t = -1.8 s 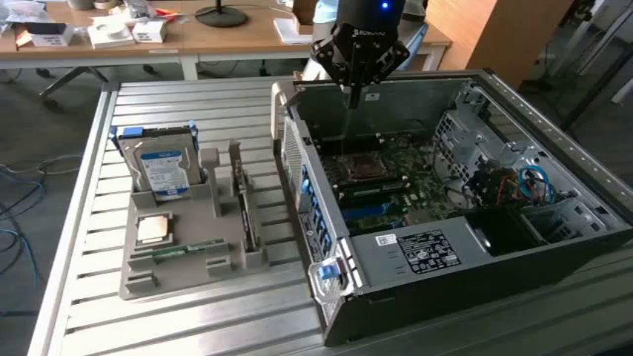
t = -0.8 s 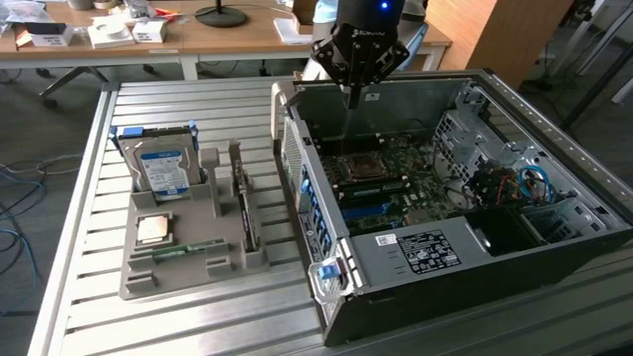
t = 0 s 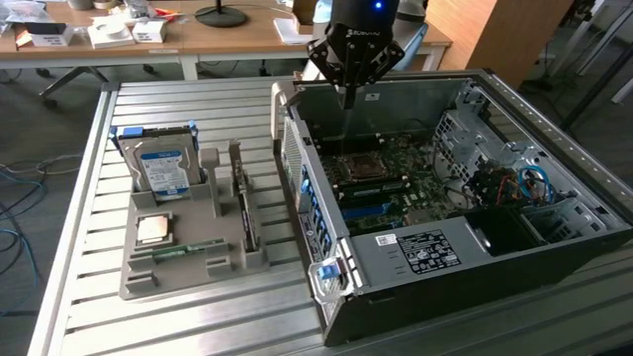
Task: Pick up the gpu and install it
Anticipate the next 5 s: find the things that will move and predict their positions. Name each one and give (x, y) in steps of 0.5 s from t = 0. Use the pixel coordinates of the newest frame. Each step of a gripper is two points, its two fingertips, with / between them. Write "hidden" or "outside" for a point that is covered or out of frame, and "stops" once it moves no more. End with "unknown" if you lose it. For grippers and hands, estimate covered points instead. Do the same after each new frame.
gripper: (327, 118)/(327, 118) (323, 118)/(323, 118) (318, 118)/(318, 118) (313, 119)/(313, 119) (308, 119)/(307, 119) (303, 119)/(302, 119) (299, 119)/(299, 119) (295, 120)/(295, 120) (292, 120)/(292, 120) (288, 120)/(288, 120) (284, 120)/(283, 120)

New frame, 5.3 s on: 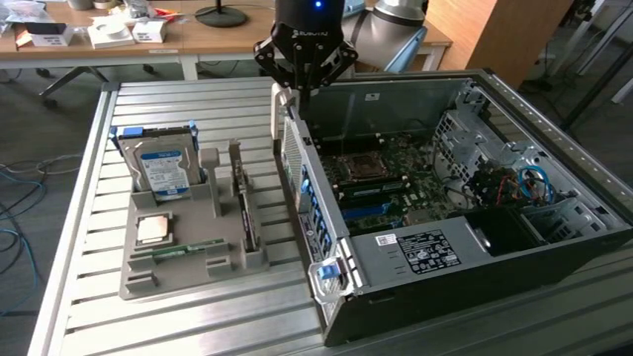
gripper: (281, 121)/(280, 121) (275, 121)/(275, 121) (269, 121)/(269, 121) (263, 122)/(262, 122) (256, 122)/(255, 122) (248, 123)/(248, 123) (244, 123)/(243, 123) (236, 123)/(236, 123) (227, 124)/(227, 124) (219, 125)/(219, 125) (218, 125)/(218, 125)

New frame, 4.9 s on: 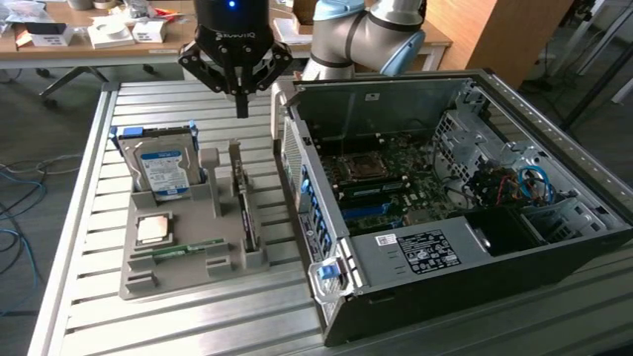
gripper: (218, 125)/(218, 125) (218, 127)/(218, 127) (219, 132)/(219, 132) (220, 136)/(219, 136) (220, 140)/(219, 140) (214, 143)/(213, 143) (212, 146)/(211, 147) (208, 149)/(207, 149) stops

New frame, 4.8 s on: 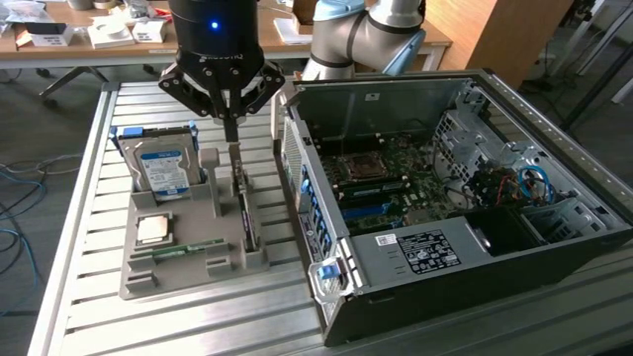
gripper: (206, 152)/(206, 152) (206, 152)/(206, 152) (213, 151)/(199, 152) (221, 151)/(191, 152) (223, 151)/(189, 152) (223, 156)/(190, 157) (223, 161)/(191, 162) (223, 166)/(191, 167) (224, 170)/(192, 171) (224, 173)/(193, 175) (224, 176)/(193, 178)

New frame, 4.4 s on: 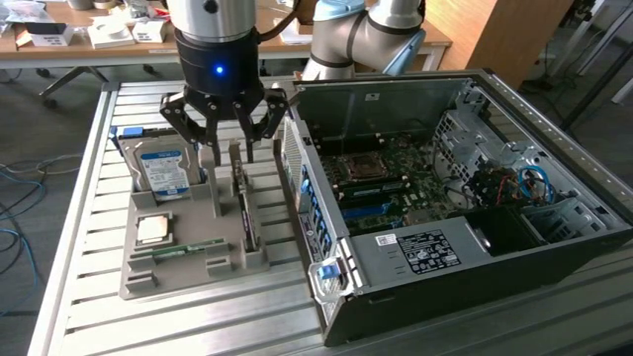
gripper: (224, 173)/(193, 174) (224, 176)/(193, 177) (224, 179)/(194, 181) (224, 182)/(194, 184) (224, 185)/(194, 186) (224, 188)/(195, 189) (224, 190)/(195, 192) (225, 193)/(196, 195) stops

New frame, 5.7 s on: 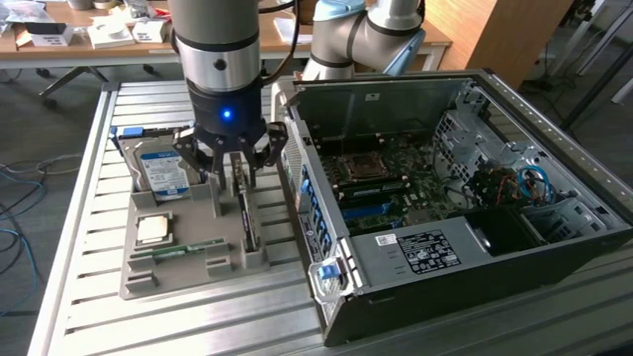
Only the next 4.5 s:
gripper: (227, 196)/(198, 198) (227, 198)/(199, 200) (227, 201)/(199, 203) (227, 204)/(199, 207) (227, 207)/(200, 209) (227, 208)/(200, 211) (227, 209)/(200, 212) stops

